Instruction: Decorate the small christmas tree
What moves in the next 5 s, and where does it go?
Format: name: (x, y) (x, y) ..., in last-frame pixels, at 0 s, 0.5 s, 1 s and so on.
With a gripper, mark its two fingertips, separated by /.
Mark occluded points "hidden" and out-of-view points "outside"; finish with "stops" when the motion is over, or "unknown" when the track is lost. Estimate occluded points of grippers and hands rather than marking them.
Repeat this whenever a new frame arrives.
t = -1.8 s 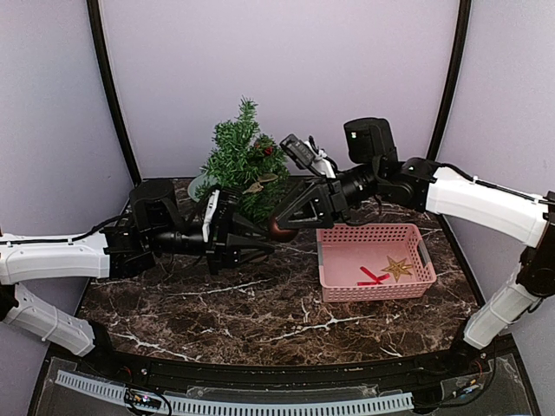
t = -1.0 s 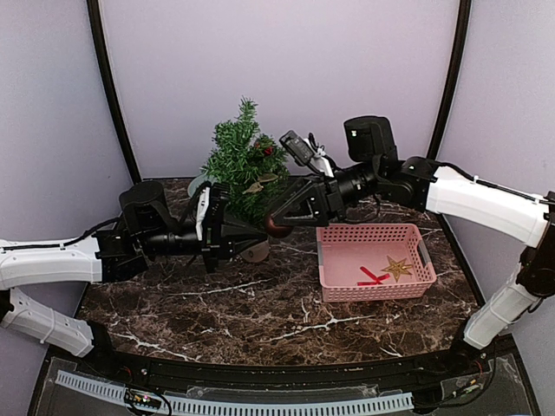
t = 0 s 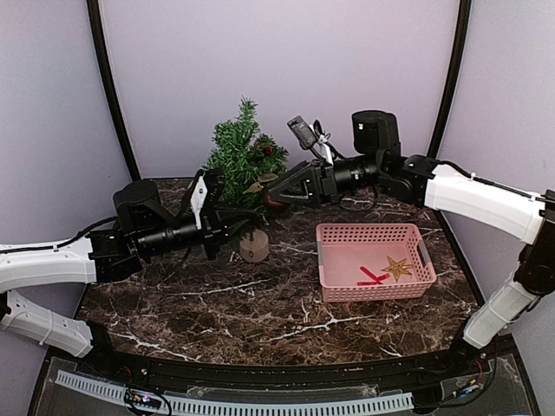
copper ball ornament: (276, 200) (271, 192) (267, 185) (267, 186) (269, 193) (269, 194) (268, 195) (269, 193) (273, 193) (275, 202) (276, 206)
robot's left gripper: (255, 214)/(255, 214) (250, 206)/(250, 206) (247, 197)/(247, 198) (253, 204)/(253, 205) (250, 204)/(251, 204) (248, 201)/(248, 202) (249, 203)/(250, 204) (245, 199)/(247, 201) (245, 199)/(246, 200) (244, 199)/(246, 200) (238, 207)/(246, 219)
robot's right gripper: (272, 196)/(271, 191) (264, 191)/(268, 187) (261, 175)/(264, 170) (262, 182)/(266, 178) (263, 188)/(268, 183) (262, 188)/(268, 183) (261, 190)/(267, 185) (263, 186)/(270, 181) (265, 186)/(273, 183) (266, 194)/(273, 190) (267, 199)/(274, 195)

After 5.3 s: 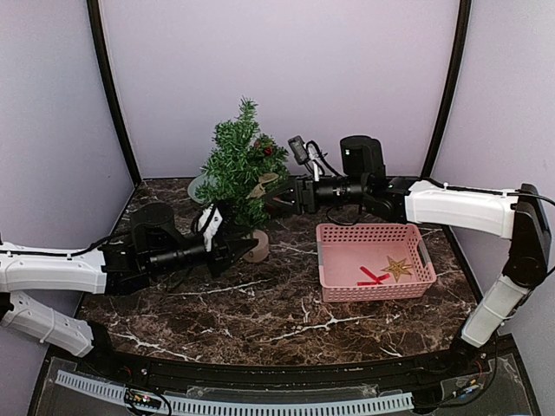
copper ball ornament: (276, 206) (265, 231) (259, 230) (259, 229) (259, 229) (259, 229) (259, 229) (260, 229) (262, 227) (269, 225) (279, 223)
robot's left gripper: (251, 230)/(257, 242) (258, 228)/(264, 237) (254, 224)/(261, 234) (191, 208)/(199, 211) (193, 223)/(200, 222) (208, 220)/(214, 218) (219, 226)/(225, 225) (226, 229)/(231, 228) (234, 230)/(239, 229) (236, 236)/(240, 235) (238, 243)/(241, 242)
robot's right gripper: (267, 198)/(275, 195) (269, 199)/(278, 194) (280, 195)/(289, 190) (307, 216)/(316, 214) (284, 259)/(291, 259) (263, 256)/(271, 258) (259, 248)/(266, 250) (266, 241)/(272, 243) (264, 240)/(270, 242) (264, 233)/(269, 236) (262, 230)/(267, 233)

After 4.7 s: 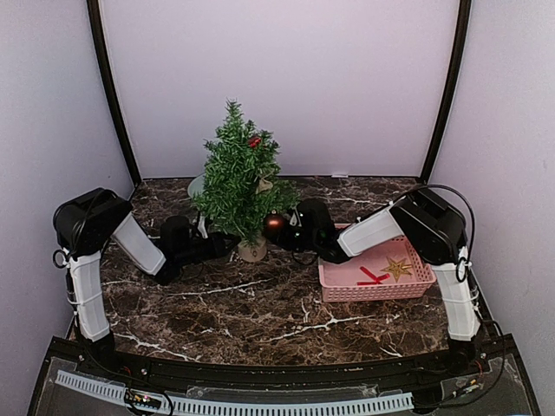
copper ball ornament: (274, 224) (283, 222) (279, 225) (270, 229) (277, 225) (283, 216) (283, 210) (284, 207) (286, 208) (287, 206) (286, 198)
robot's left gripper: (236, 240)/(240, 239) (237, 244)/(241, 243) (232, 241)/(236, 240) (233, 237)/(237, 236) (237, 242)/(240, 241) (235, 245)/(239, 244) (225, 242)/(231, 240) (231, 234)/(236, 233) stops
robot's right gripper: (264, 232)/(269, 234) (261, 229)/(266, 231) (273, 233)/(279, 236) (267, 240)/(273, 244) (260, 247)/(266, 251) (262, 242)/(267, 245) (260, 235)/(265, 238) (262, 235)/(268, 238) (265, 235)/(273, 241) (254, 243)/(261, 248) (255, 240)/(260, 244)

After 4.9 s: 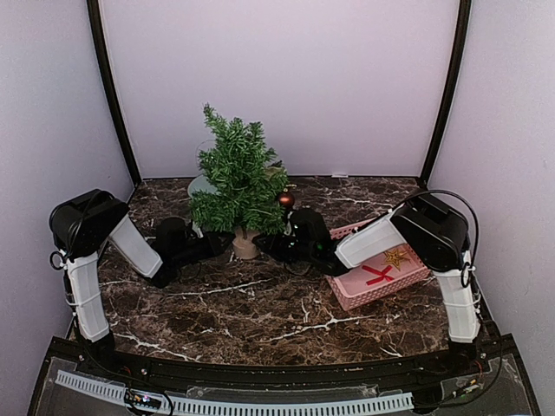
robot's left gripper: (231, 237)/(235, 236) (235, 246)/(237, 246) (225, 260)/(230, 259) (211, 243)/(218, 241) (207, 246)/(216, 244) (205, 244)/(215, 242) (205, 240)/(215, 239) (207, 240)/(217, 239) (209, 239)/(219, 238) stops
robot's right gripper: (254, 241)/(259, 245) (260, 238)/(265, 241) (271, 240)/(277, 244) (285, 220)/(294, 225) (343, 232)/(357, 237) (385, 249)/(403, 250) (382, 251)/(400, 255) (361, 236)/(374, 237) (397, 242)/(406, 242) (401, 243)/(413, 240) (386, 256)/(403, 248)

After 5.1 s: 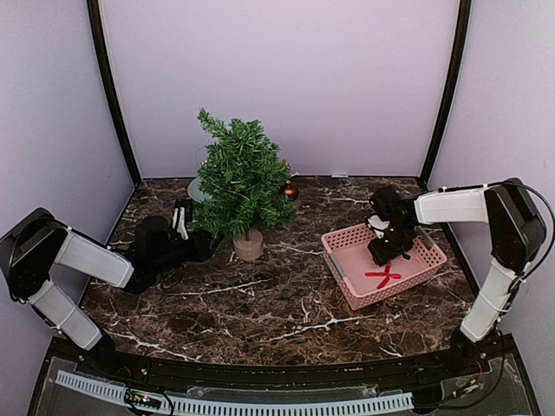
robot's left gripper: (212, 235)/(222, 235) (213, 235)/(223, 235) (213, 235)/(223, 235) (214, 232)/(224, 232) (214, 232)/(224, 232) (214, 232)/(224, 232) (214, 232)/(224, 232) (214, 231)/(224, 231) (213, 230)/(224, 230) (213, 230)/(224, 230) (212, 224)/(222, 226)
robot's right gripper: (377, 261)/(394, 252) (381, 227)/(397, 227) (381, 235)/(395, 238) (381, 239)/(393, 242) (382, 242)/(384, 243) (384, 237)/(391, 240) (376, 241)/(384, 243) (380, 242)/(387, 243) (380, 243)/(386, 243) (379, 245)/(382, 246) (382, 224)/(386, 225)

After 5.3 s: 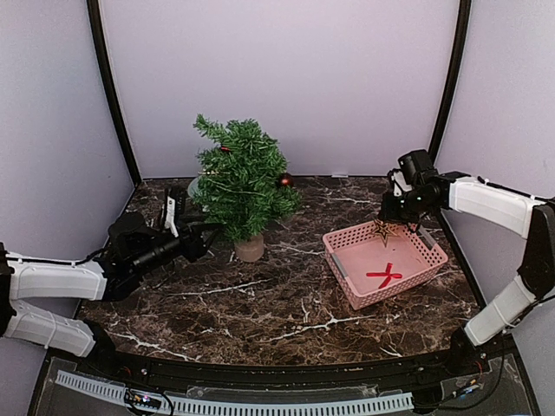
gold star ornament: (383, 231) (374, 227) (367, 235) (366, 260) (366, 263) (367, 264) (369, 265) (368, 264) (369, 249) (359, 245) (349, 254)
robot's left gripper: (211, 219)/(221, 226) (188, 220)/(200, 230) (294, 236)/(297, 262) (315, 256)/(312, 279) (307, 264)/(307, 287) (302, 264)/(303, 287) (302, 260)/(303, 283) (302, 259)/(303, 282) (315, 263)/(314, 285) (343, 252)/(340, 273) (345, 258)/(338, 275)
robot's right gripper: (379, 216)/(383, 217) (369, 212)/(373, 213) (352, 216)/(356, 218) (344, 228)/(351, 230) (375, 250)/(385, 250) (368, 252)/(377, 253) (365, 253)/(370, 253) (362, 254)/(366, 253) (366, 227)/(369, 227) (346, 230)/(349, 230) (334, 241)/(337, 241)

